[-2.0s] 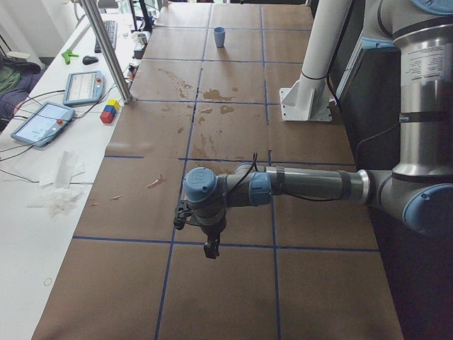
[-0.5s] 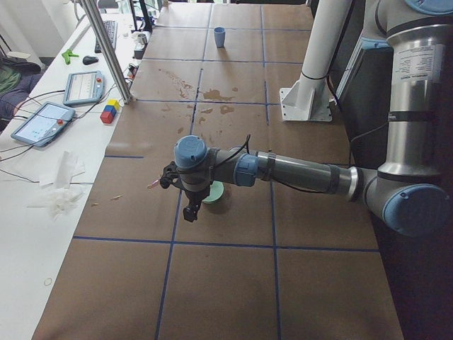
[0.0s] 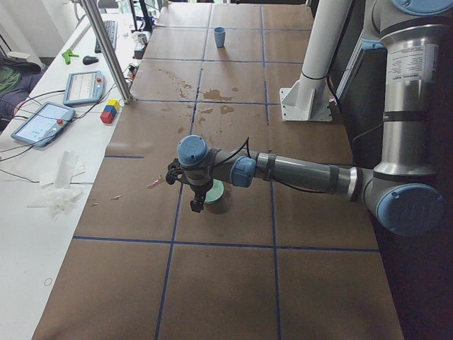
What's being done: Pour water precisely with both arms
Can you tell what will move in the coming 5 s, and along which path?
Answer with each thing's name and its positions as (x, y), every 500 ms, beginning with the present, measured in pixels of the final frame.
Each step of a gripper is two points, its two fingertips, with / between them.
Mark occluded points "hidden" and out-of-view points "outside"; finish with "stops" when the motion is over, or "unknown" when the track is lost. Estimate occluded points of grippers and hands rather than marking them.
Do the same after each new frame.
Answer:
light green bowl: (210, 192) (210, 192) (210, 192) hidden hidden hidden hidden hidden (218, 98) stops
robot's left gripper: (203, 206)/(210, 185) (202, 210)/(204, 190) (208, 209)/(209, 191) (211, 206)/(211, 196) (212, 189)/(212, 188) (203, 152)/(203, 151) (205, 120)/(205, 120) (216, 106)/(216, 106) (219, 105)/(219, 105) (221, 109)/(221, 106) (219, 109)/(219, 96)

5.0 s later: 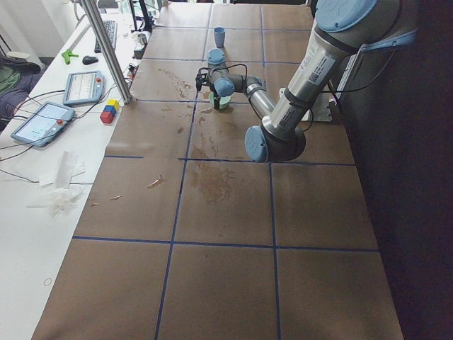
robot's left gripper: (219, 109)/(219, 96) (213, 114)/(215, 101) (207, 122)/(211, 108) stops
robot's right gripper: (236, 5)/outside (235, 4)/outside (232, 2)/outside (230, 5)/(229, 0) (232, 15)/(231, 10) (232, 26)/(231, 20) (233, 35)/(231, 28) (230, 38)/(228, 31) (228, 40)/(226, 32) (225, 43)/(224, 35) (224, 45)/(222, 37)

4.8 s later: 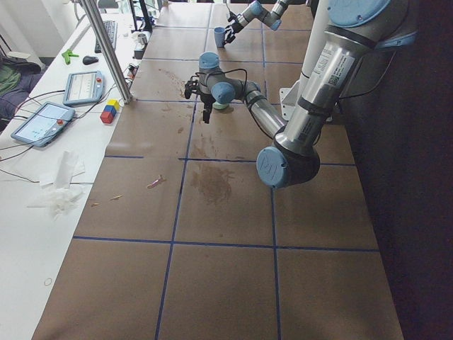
blue cup: (219, 37) (219, 37) (219, 37) (218, 35) (216, 33) (213, 32) (207, 34) (202, 41) hidden hidden hidden
robot's right gripper: (224, 44)/(223, 36) (223, 45)/(221, 37) (222, 45)/(221, 37) (220, 44)/(219, 38) (218, 42)/(217, 36) (215, 40)/(214, 34) (209, 44)/(206, 36) (202, 50)/(200, 42) (207, 65)/(205, 56) (214, 76)/(211, 64) (217, 77)/(214, 65)

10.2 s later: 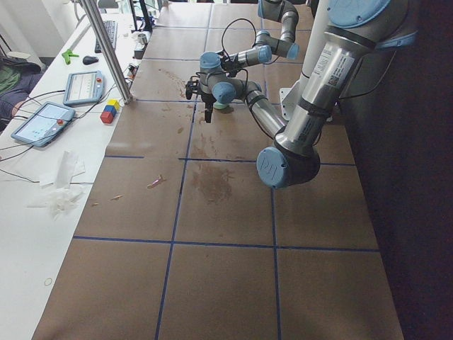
blue cup: hidden hidden hidden (206, 51) (207, 42) (209, 34) (211, 32) (214, 33) stops
robot's right gripper: (215, 75)/(210, 63) (213, 76)/(209, 63) (210, 72)/(207, 60) (207, 61)/(205, 50) (208, 51)/(208, 42) (211, 42)/(211, 33) (215, 38)/(215, 30) (216, 42)/(217, 35) stops

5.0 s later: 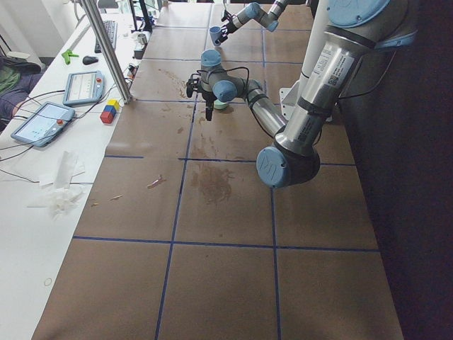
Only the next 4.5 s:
robot's left gripper: (210, 120)/(211, 106) (210, 120)/(211, 106) (210, 120)/(211, 106) (210, 120)/(211, 106) (210, 120)/(211, 105) (210, 119)/(211, 105) (210, 119)/(211, 104) (211, 119)/(212, 104) (214, 117)/(215, 103) (220, 111)/(219, 98)
robot's right gripper: (217, 43)/(218, 36) (217, 43)/(218, 34) (218, 43)/(219, 35) (225, 43)/(225, 35) (233, 39)/(232, 33) (237, 29)/(235, 23) (238, 13)/(235, 8) (236, 5)/outside outside outside

